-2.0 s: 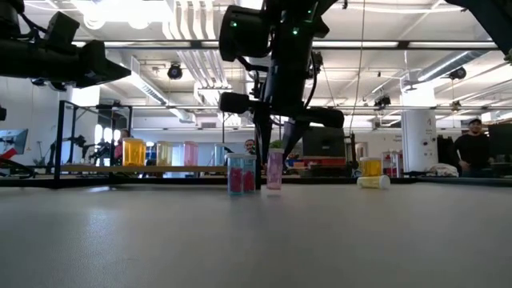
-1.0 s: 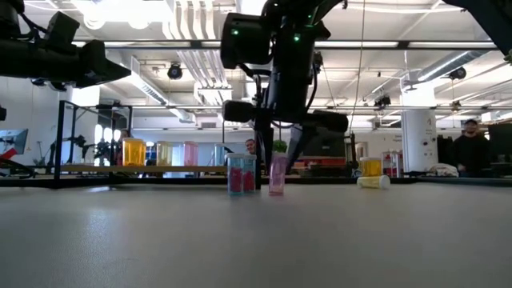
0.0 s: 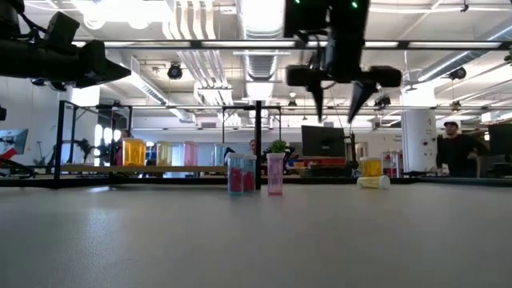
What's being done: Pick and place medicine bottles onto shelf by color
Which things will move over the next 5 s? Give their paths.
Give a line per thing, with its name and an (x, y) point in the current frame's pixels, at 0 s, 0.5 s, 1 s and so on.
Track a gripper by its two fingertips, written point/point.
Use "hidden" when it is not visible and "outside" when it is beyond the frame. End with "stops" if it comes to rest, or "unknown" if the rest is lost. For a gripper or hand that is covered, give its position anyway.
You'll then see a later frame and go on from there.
large orange medicine bottle: (370, 171) (370, 171) (370, 171) (370, 171) (367, 170) (348, 161) (321, 152) (303, 157) (286, 162) (279, 166) (277, 168)
robot's right gripper: (321, 125)/(347, 129) (357, 154)/(386, 159) (351, 163)/(385, 169) (348, 177)/(380, 182) (354, 179)/(371, 181) (332, 162)/(350, 166) (308, 147)/(327, 154) (286, 149)/(305, 155) (267, 156)/(287, 161) (259, 159)/(279, 164) (256, 161)/(276, 166)

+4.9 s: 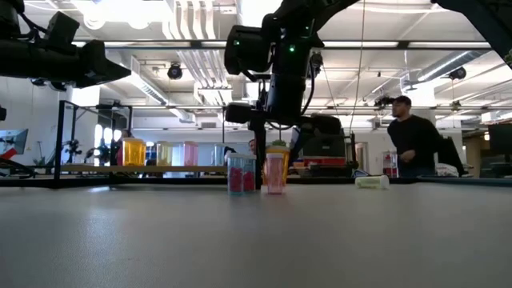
pale yellow medicine bottle: (372, 182) (372, 182) (372, 182) (372, 182) (372, 182) (373, 182) (374, 182) (371, 182) (355, 183) (318, 184) (282, 187)
robot's right gripper: (256, 160)/(277, 165) (257, 163)/(277, 169) (255, 163)/(281, 170) (278, 137)/(313, 143) (332, 146)/(364, 150) (353, 179)/(376, 179) (349, 195)/(368, 193) (353, 195)/(360, 195) (336, 190)/(346, 194) (308, 194)/(319, 198) (272, 195)/(280, 199)

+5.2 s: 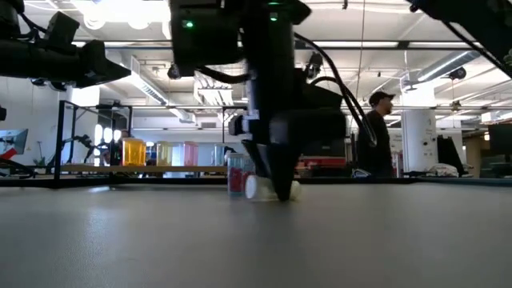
pale yellow medicine bottle: (273, 189) (246, 189) (230, 188) stops
robot's right gripper: (261, 194)/(267, 198) (225, 190)/(225, 194) (223, 191)/(224, 194) (223, 185)/(227, 193) (237, 158)/(256, 167) (246, 136)/(292, 142) (232, 133)/(252, 134) (229, 142)/(232, 139) (220, 168)/(220, 162) (213, 184)/(213, 177) (204, 180)/(205, 177)

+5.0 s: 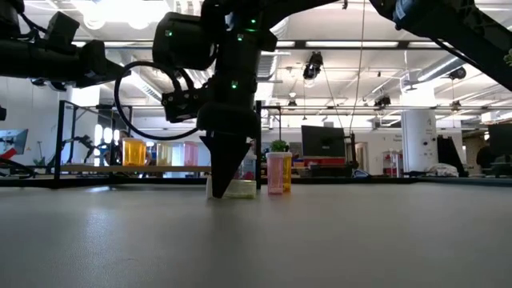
pale yellow medicine bottle: (231, 189) (217, 185) (180, 161) (160, 133) (179, 123) (200, 134) (209, 144) (216, 150) stops
robot's right gripper: (204, 180)/(205, 177) (198, 178)/(200, 177) (158, 132)/(165, 133) (141, 96)/(151, 99) (179, 99)/(189, 101) (203, 116)/(212, 118) (215, 125)/(223, 128) (220, 132)/(228, 134) (221, 131)/(229, 133) (217, 132)/(226, 134) (217, 132)/(225, 135)

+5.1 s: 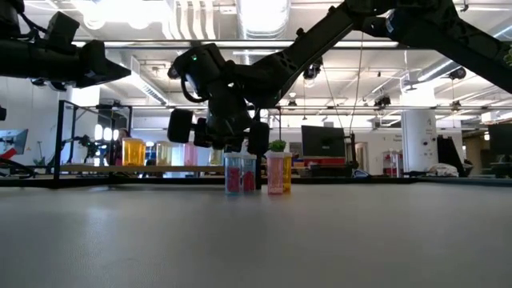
pale yellow medicine bottle: (217, 152) (217, 152) (216, 151) (211, 149) (210, 150) (204, 148) (197, 146) stops
robot's right gripper: (217, 133)/(225, 135) (217, 132)/(225, 135) (217, 132)/(225, 134) (212, 130)/(220, 132) (208, 131)/(217, 132) (206, 124)/(215, 126) (198, 123)/(206, 125) (197, 125)/(206, 127) stops

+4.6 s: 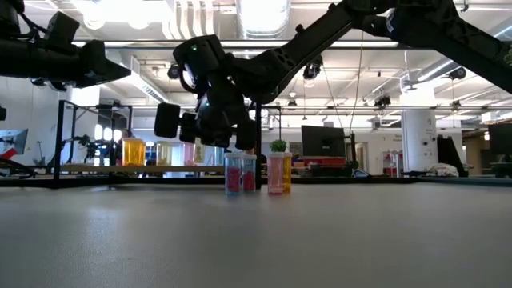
pale yellow medicine bottle: (199, 149) (198, 150) (198, 150) (197, 151) (197, 159) (198, 161) stops
robot's right gripper: (199, 126)/(210, 129) (197, 127)/(207, 130) (197, 127)/(207, 129) (196, 129)/(206, 131) (195, 129)/(205, 132) (191, 119)/(200, 121) (196, 119)/(200, 121) (203, 128)/(203, 128) (199, 110)/(199, 110) (243, 66)/(243, 66) (275, 53)/(275, 53)

